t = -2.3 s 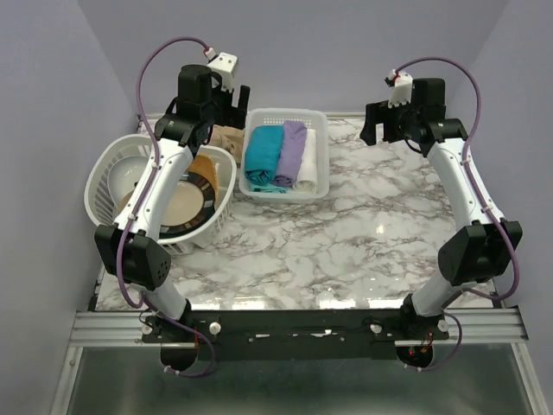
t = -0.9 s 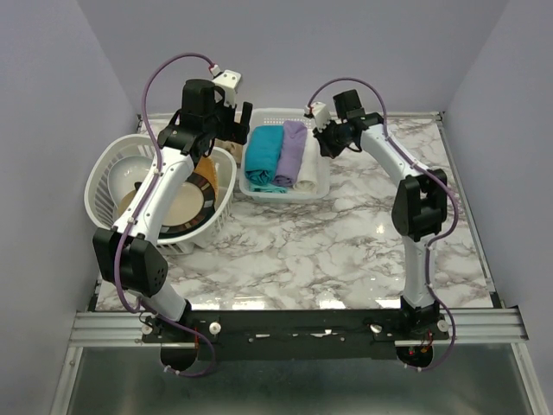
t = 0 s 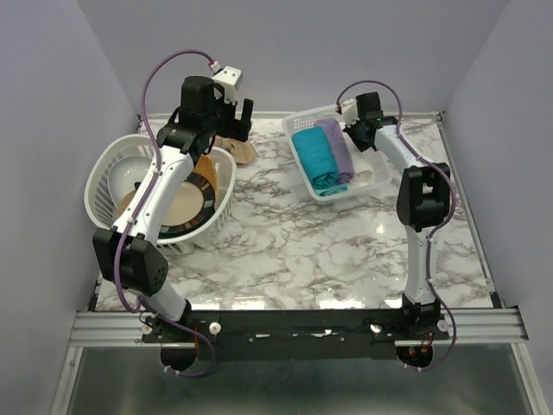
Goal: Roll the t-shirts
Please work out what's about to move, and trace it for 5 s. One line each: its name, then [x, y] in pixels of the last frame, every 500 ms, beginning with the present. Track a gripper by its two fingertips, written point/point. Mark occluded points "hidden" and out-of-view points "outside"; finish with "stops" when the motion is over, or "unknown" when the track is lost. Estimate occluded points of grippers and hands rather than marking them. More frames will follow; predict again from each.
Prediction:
white basket of rolled shirts: [337, 153] [376, 150] [413, 148] [424, 150] [437, 152] [442, 155] [442, 155] [439, 149] [438, 144] [437, 140] [437, 134]
robot's left gripper: [222, 115]/[250, 125] [228, 119]/[255, 129] [231, 119]/[258, 130] [231, 119]/[258, 130] [232, 120]/[259, 131] [240, 124]/[266, 136] [243, 123]/[269, 135] [240, 124]/[266, 136] [238, 124]/[264, 136] [238, 129]/[263, 141] [244, 122]/[267, 133]
robot's right gripper: [362, 145]/[362, 145] [414, 144]/[414, 144] [444, 149]/[444, 149] [457, 154]/[457, 154] [469, 155]/[469, 155] [466, 148]/[466, 148] [440, 223]/[440, 223] [448, 194]/[448, 194] [446, 196]/[446, 196] [448, 172]/[448, 172] [427, 176]/[448, 171]

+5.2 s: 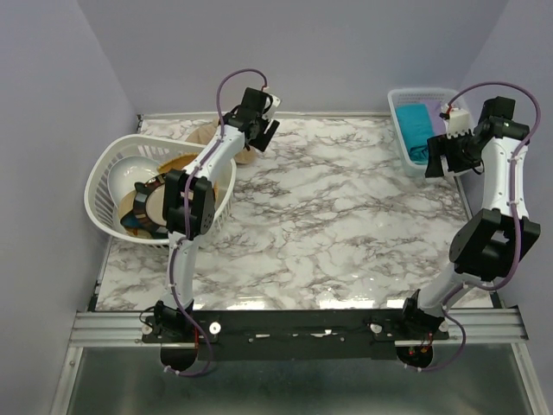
tan t-shirt: [223, 142] [223, 141] [223, 139] [269, 156] [328, 216] [320, 229] [317, 231] [316, 232] [316, 232] [304, 183] [303, 217]
robot's left gripper: [240, 132]/[259, 144] [241, 152]/[257, 163] [247, 161]/[247, 161] [281, 126]/[281, 126] [276, 151]/[276, 151] [242, 191]/[254, 207] [195, 151]/[224, 167] [156, 160]/[191, 171] [149, 165]/[184, 172] [153, 151]/[186, 159] [164, 118]/[195, 127]
robot's right gripper: [426, 175]/[448, 169] [421, 182]/[442, 177] [415, 180]/[436, 175] [407, 144]/[429, 136] [396, 141]/[421, 125] [357, 216]/[371, 197] [286, 243]/[286, 218] [262, 253]/[259, 232] [271, 252]/[269, 243] [265, 156]/[265, 156] [394, 164]/[394, 164]

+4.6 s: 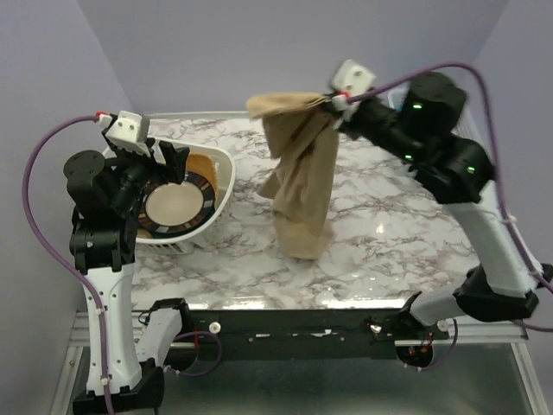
tan t-shirt: [300, 169] [304, 235] [324, 246] [328, 248] [328, 248] [328, 248] [332, 239] [344, 223] [359, 210] [366, 210] [369, 211]
robot's left gripper: [154, 138]/[187, 147] [184, 129]/[212, 140] [236, 204]/[254, 219] [255, 220]/[268, 234] [254, 222]/[267, 236] [259, 213]/[272, 227] [258, 212]/[272, 227] [257, 213]/[271, 228] [266, 200]/[280, 215] [303, 181]/[317, 192] [337, 197]/[346, 206]
robot's right gripper: [314, 102]/[314, 102] [391, 216]/[391, 216] [352, 215]/[365, 194] [332, 207]/[339, 194] [331, 214]/[334, 202] [334, 214]/[338, 203] [335, 210]/[335, 210] [357, 161]/[357, 161] [383, 224]/[383, 224] [401, 206]/[401, 206] [400, 213]/[400, 213]

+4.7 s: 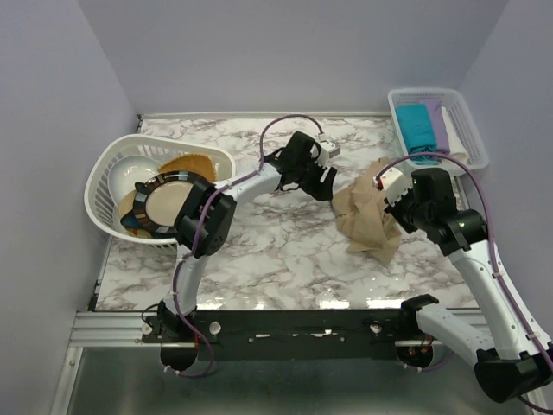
tan t-shirt: [369, 210] [369, 212] [355, 200] [364, 215] [378, 230] [381, 231] [382, 234] [383, 235] [383, 234] [373, 221] [346, 163]
robot's left gripper: [319, 187]/[332, 197] [341, 203]/[343, 205] [315, 195]/[315, 195] [263, 224]/[268, 233] [288, 191]/[302, 207] [335, 182]/[352, 188] [357, 198]/[373, 201] [359, 194]/[363, 195] [362, 191]/[371, 191] [359, 188]/[359, 188] [283, 86]/[283, 86]
robot's right gripper: [400, 213]/[400, 213] [398, 212]/[398, 212] [400, 195]/[400, 195] [418, 170]/[418, 170] [405, 196]/[405, 196] [408, 202]/[408, 202] [408, 203]/[408, 203] [406, 207]/[406, 207] [407, 207]/[407, 207] [405, 207]/[405, 207] [424, 131]/[424, 131]

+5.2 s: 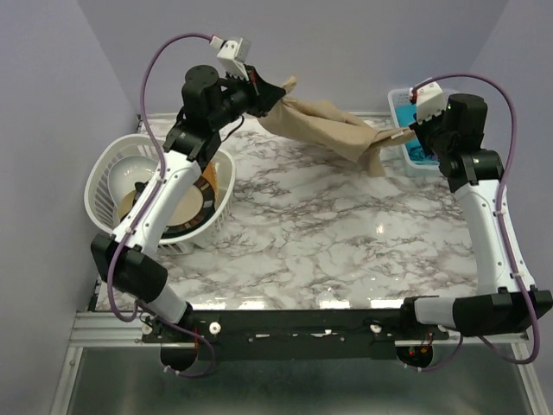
tan t-shirt: [333, 129] [347, 182] [332, 182] [321, 161] [312, 146] [309, 211] [307, 226] [307, 227] stops
robot's left gripper: [282, 89]/[282, 89] [266, 125]/[266, 125] [273, 110]/[273, 110] [265, 66]/[265, 66] [260, 77]/[260, 77] [253, 214]/[253, 214] [270, 200]/[278, 209] [283, 203]/[291, 211] [324, 236]/[324, 236] [300, 262]/[300, 262] [294, 260]/[297, 264]
robot's right gripper: [427, 132]/[427, 132] [435, 167]/[435, 167] [418, 174]/[418, 174] [409, 131]/[409, 131] [414, 129]/[414, 129] [396, 242]/[410, 226] [393, 222]/[411, 210] [412, 218]/[425, 216] [411, 217]/[422, 215] [407, 221]/[417, 220] [398, 227]/[408, 225]

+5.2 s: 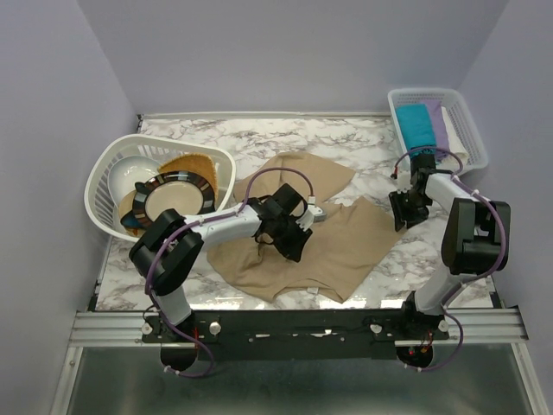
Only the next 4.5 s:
tan t-shirt: [305, 230] [305, 230] [305, 230] [308, 228] [313, 229] [316, 230] [325, 234] [338, 243] [342, 246] [342, 246]
robot's left gripper: [297, 256]/[300, 261] [301, 251]/[304, 255] [295, 219]/[299, 223] [286, 206]/[286, 206] [275, 185]/[281, 189] [289, 175]/[296, 179] [279, 195]/[286, 197] [274, 252]/[280, 257] [267, 157]/[280, 163] [266, 175]/[277, 180]
robot's right gripper: [397, 229]/[407, 227] [400, 231]/[409, 229] [404, 223]/[404, 223] [413, 205]/[413, 205] [428, 213]/[428, 213] [434, 215]/[434, 215] [434, 201]/[434, 201] [447, 164]/[447, 164] [442, 175]/[442, 175] [439, 177]/[439, 177]

